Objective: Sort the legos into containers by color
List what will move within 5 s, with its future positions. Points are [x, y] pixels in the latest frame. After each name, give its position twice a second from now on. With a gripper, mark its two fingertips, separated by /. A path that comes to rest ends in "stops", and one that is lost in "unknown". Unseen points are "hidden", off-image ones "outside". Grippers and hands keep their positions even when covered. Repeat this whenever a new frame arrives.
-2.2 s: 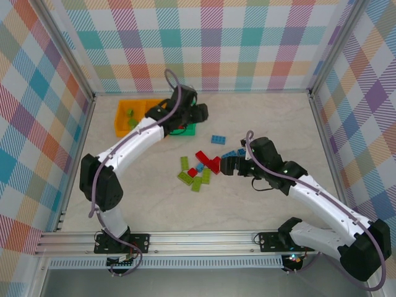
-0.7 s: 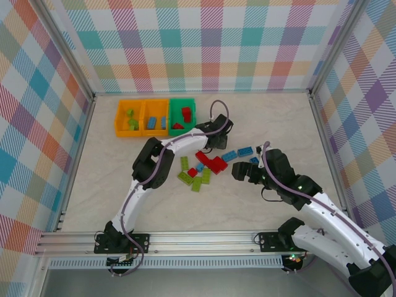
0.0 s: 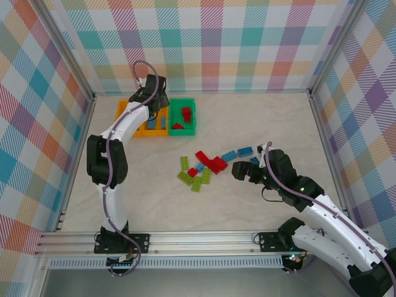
lime green rectangular brick: [184, 163] [184, 163] [184, 163] [184, 163] hidden hidden hidden [136, 116] stops
robot's left gripper: [150, 103]/[162, 99] [149, 115]/[164, 109] [166, 142]/[182, 136] [173, 166]/[188, 164] [175, 167]/[181, 166] [150, 139]/[155, 137] [127, 108]/[133, 105] [127, 114]/[136, 108] [163, 128]/[177, 132] [159, 168]/[174, 185] [159, 162]/[174, 180]
robot's right gripper: [234, 166]/[254, 168] [233, 166]/[253, 168] [225, 168]/[245, 170] [226, 166]/[244, 168] [224, 169]/[243, 171] [208, 178]/[226, 177] [213, 175]/[231, 173] [222, 169]/[243, 168] [203, 161]/[223, 155] [194, 157]/[205, 153] [197, 147]/[202, 145]

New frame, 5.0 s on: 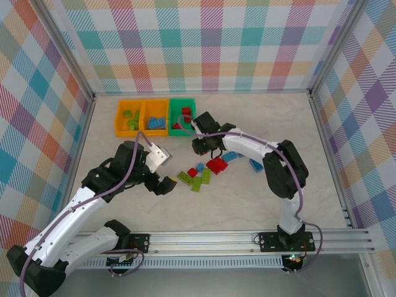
small blue square brick: [200, 167] [200, 167] [200, 167] [200, 167] hidden hidden hidden hidden hidden hidden [151, 114]
robot's left gripper: [159, 162]/[175, 180] [143, 152]/[164, 166] [141, 150]/[162, 163] [147, 153]/[168, 164] [184, 158]/[201, 167] [197, 162]/[204, 168] [197, 164]/[201, 166] [158, 112]/[162, 112] [149, 106]/[160, 104] [176, 130]/[188, 134] [202, 179]/[213, 184]
robot's right gripper: [197, 148]/[202, 146] [176, 111]/[181, 109] [172, 115]/[182, 110] [190, 122]/[203, 116] [216, 175]/[234, 169] [227, 186]/[246, 182] [230, 185]/[250, 183] [228, 176]/[247, 174] [229, 171]/[249, 171] [214, 170]/[235, 171] [232, 163]/[251, 169]

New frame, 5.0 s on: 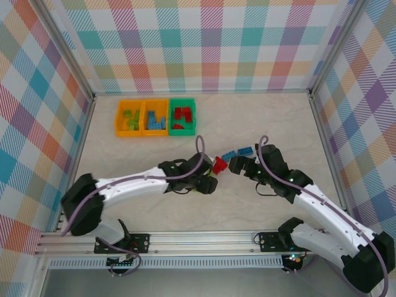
lime green rectangular brick: [207, 177] hidden hidden hidden hidden [129, 120] hidden [128, 121] stops
blue rectangular brick: hidden hidden [256, 165] [256, 165] hidden hidden [256, 165] [256, 165] [256, 165] [214, 142] [177, 122]
robot's left gripper: [202, 179]/[213, 184] [203, 176]/[213, 181] [205, 176]/[211, 179] [178, 135]/[185, 136] [127, 113]/[133, 111] [126, 110]/[135, 106] [140, 108]/[151, 106] [159, 143]/[175, 156] [162, 157]/[175, 175] [153, 153]/[169, 173] [132, 145]/[155, 160]
robot's right gripper: [232, 163]/[251, 169] [239, 167]/[259, 173] [238, 168]/[257, 173] [227, 167]/[243, 169] [225, 167]/[241, 167] [223, 162]/[239, 160] [225, 150]/[245, 150] [247, 154]/[268, 158] [249, 164]/[260, 166] [243, 155]/[248, 156] [172, 126]/[177, 124]

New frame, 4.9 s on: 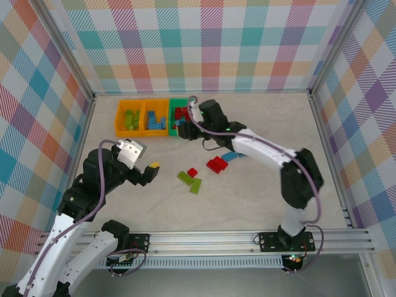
blue rectangular brick: [181, 123] [163, 118] [158, 115] stops
robot's left gripper: [135, 146]/[156, 162] [129, 145]/[153, 158] [131, 145]/[154, 159] [132, 146]/[155, 159] [134, 146]/[156, 160] [135, 146]/[157, 160] [136, 146]/[157, 160] [137, 147]/[158, 161] [156, 153]/[170, 174] [144, 148]/[163, 164] [132, 145]/[155, 158]
robot's right gripper: [180, 129]/[185, 128] [160, 120]/[164, 119] [150, 107]/[161, 102] [163, 124]/[176, 111] [197, 153]/[208, 137] [196, 171]/[211, 163] [187, 169]/[199, 166] [192, 171]/[201, 168] [200, 166]/[206, 164] [179, 122]/[184, 121] [171, 110]/[178, 108]

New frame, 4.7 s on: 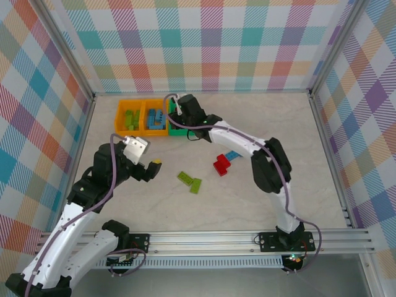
blue rectangular brick: [245, 152] [245, 152] [245, 152] hidden [245, 152] [248, 153] hidden hidden [159, 115] [160, 112] [160, 111]
robot's left gripper: [135, 146]/[157, 159] [132, 145]/[155, 158] [132, 146]/[155, 158] [136, 147]/[158, 160] [137, 148]/[158, 161] [139, 149]/[160, 163] [160, 158]/[173, 177] [129, 146]/[153, 156] [123, 144]/[148, 152] [125, 143]/[150, 152] [149, 151]/[167, 166]
robot's right gripper: [172, 115]/[178, 114] [170, 111]/[180, 107] [181, 130]/[193, 117] [219, 152]/[237, 139] [240, 144]/[258, 156] [245, 148]/[253, 157] [250, 138]/[254, 142] [175, 124]/[179, 123] [154, 117]/[160, 115] [156, 119]/[171, 112] [195, 140]/[213, 132]

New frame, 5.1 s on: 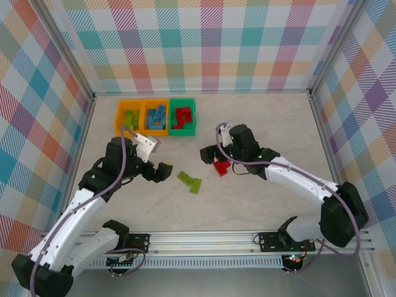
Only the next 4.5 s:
lime green rectangular brick: [185, 178] [185, 178] hidden hidden hidden hidden hidden [133, 114] stops
robot's left gripper: [152, 152]/[170, 164] [156, 173]/[173, 162] [180, 182]/[192, 173] [180, 178]/[185, 174] [130, 129]/[135, 124] [124, 117]/[132, 110] [134, 125]/[144, 118] [176, 172]/[189, 170] [191, 180]/[205, 182] [194, 183]/[200, 183]
robot's right gripper: [202, 150]/[220, 144] [208, 171]/[222, 163] [211, 178]/[225, 170] [212, 177]/[226, 168] [211, 176]/[223, 167] [215, 177]/[227, 167] [212, 174]/[225, 166] [215, 171]/[230, 165] [218, 174]/[233, 169] [217, 174]/[233, 169]

